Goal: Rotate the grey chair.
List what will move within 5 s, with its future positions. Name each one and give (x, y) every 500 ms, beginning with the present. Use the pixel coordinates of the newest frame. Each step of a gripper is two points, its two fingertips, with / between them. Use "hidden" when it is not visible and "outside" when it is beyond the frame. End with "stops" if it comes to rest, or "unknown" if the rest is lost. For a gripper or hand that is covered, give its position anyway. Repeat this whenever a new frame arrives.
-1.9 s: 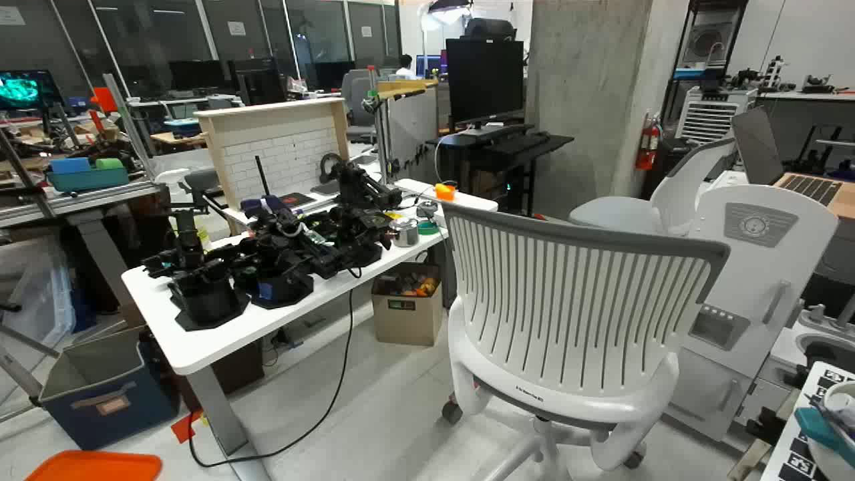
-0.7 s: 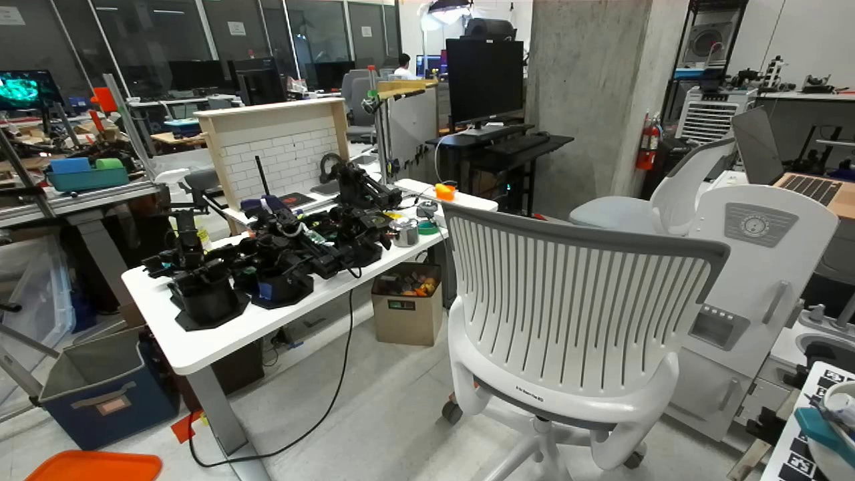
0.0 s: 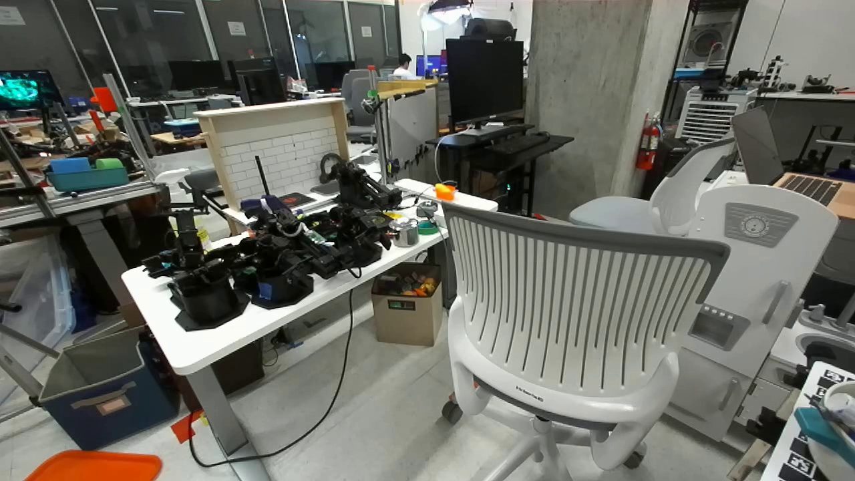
gripper: outside outside outside outside (791, 124)/(708, 153) (683, 134)/(628, 162) (612, 178)/(574, 208) (571, 182)/(540, 212) (560, 186)/(532, 218) (523, 177)/(491, 212) (533, 178)/(500, 212)

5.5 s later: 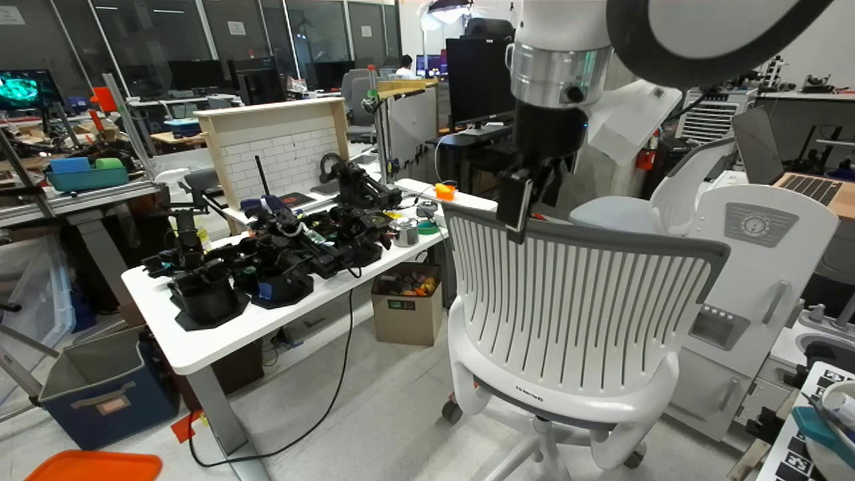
grey office chair: (572, 337) (572, 337) (571, 338) (572, 340) (574, 342) (581, 345) (599, 342) (613, 339) (622, 336) (631, 334) (636, 333)
gripper: (547, 203)/(516, 237) (556, 241)/(534, 267) (555, 246)/(547, 255) (549, 246)/(543, 254) (551, 249)/(547, 259) (591, 253)/(588, 263) (630, 245)/(629, 256) (663, 233)/(662, 243) (704, 210)/(693, 238) (722, 192)/(702, 228) (650, 176)/(628, 210)

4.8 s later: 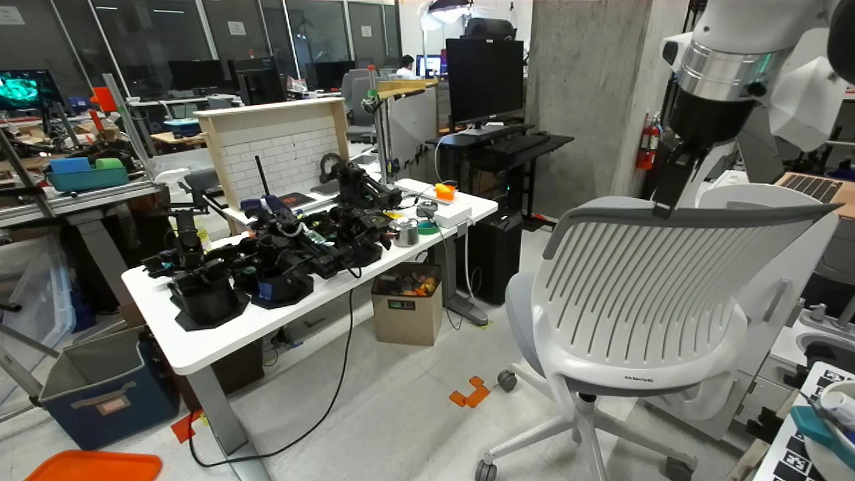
grey office chair: (636, 333) (636, 333) (636, 333) (632, 333) (619, 334) (606, 335) (576, 342) (549, 349) (541, 355) (536, 359) (534, 361)
gripper: (679, 179)/(659, 214) (628, 188)/(606, 221) (616, 213)/(599, 240) (594, 227)/(588, 236) (559, 223)/(555, 228) (522, 222)/(518, 228) (490, 232)/(487, 239) (455, 249)/(452, 257) (470, 265)/(467, 273) (506, 279)/(505, 289) (529, 278)/(529, 287)

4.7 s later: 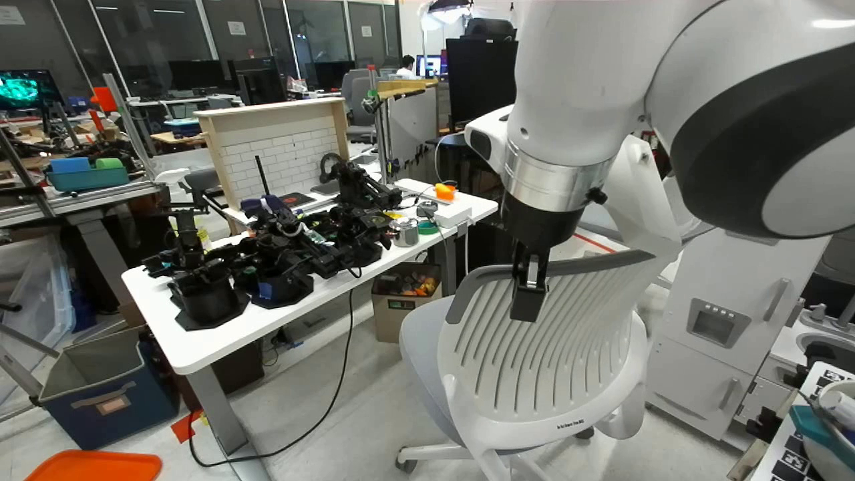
grey office chair: (533, 361) (535, 360) (544, 353) (551, 345) (557, 337) (563, 331) (566, 327) stops
gripper: (517, 280)/(516, 290) (546, 275)/(546, 284) (583, 259)/(584, 272) (652, 211)/(651, 249) (753, 177)/(745, 220) (796, 178)/(783, 216) (790, 181)/(777, 219) (764, 155)/(739, 186) (804, 133)/(753, 157) (807, 164)/(751, 186) (784, 194)/(728, 214)

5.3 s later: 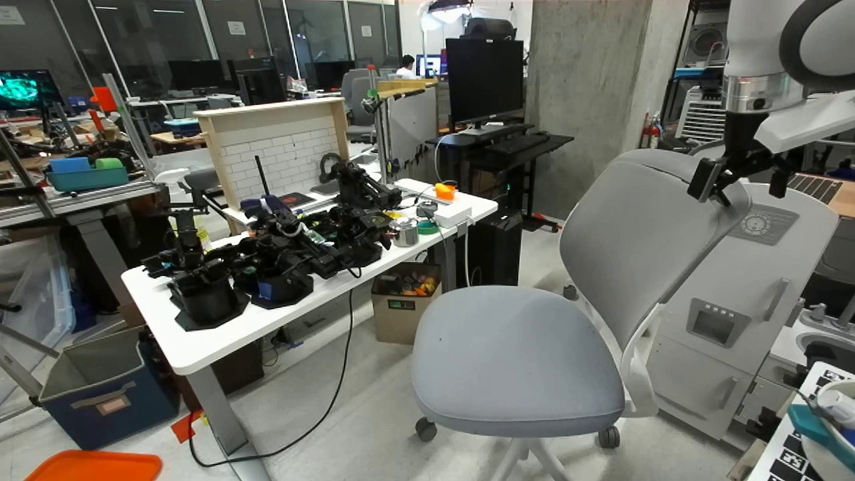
gripper: (774, 195)/(719, 214) (766, 194)/(711, 210) (740, 208)/(705, 216) (714, 204)/(707, 205) (710, 198)/(699, 201) (697, 195)/(696, 195) (688, 189)/(685, 190) (680, 185)/(677, 186) (674, 183)/(672, 184) (685, 169)/(660, 176) (686, 105)/(641, 119)

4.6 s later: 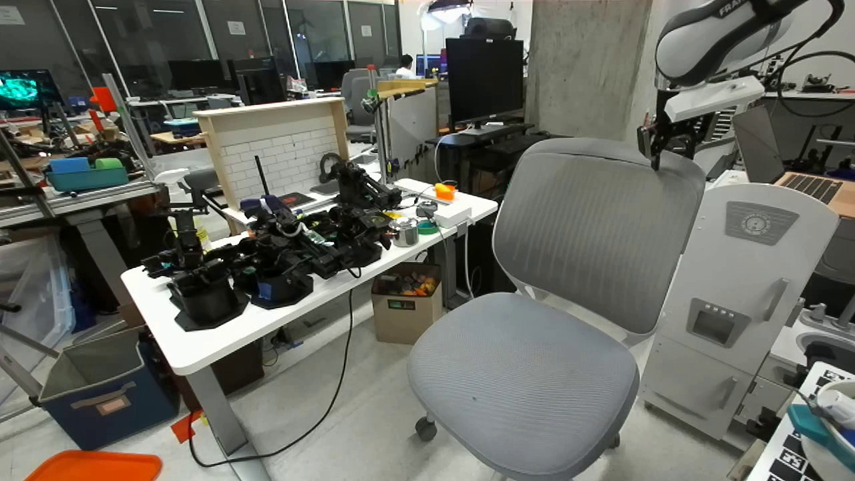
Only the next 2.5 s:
gripper: (687, 159)/(656, 168) (682, 98)/(636, 112) (670, 112)/(623, 121) (677, 138)/(630, 147) stops

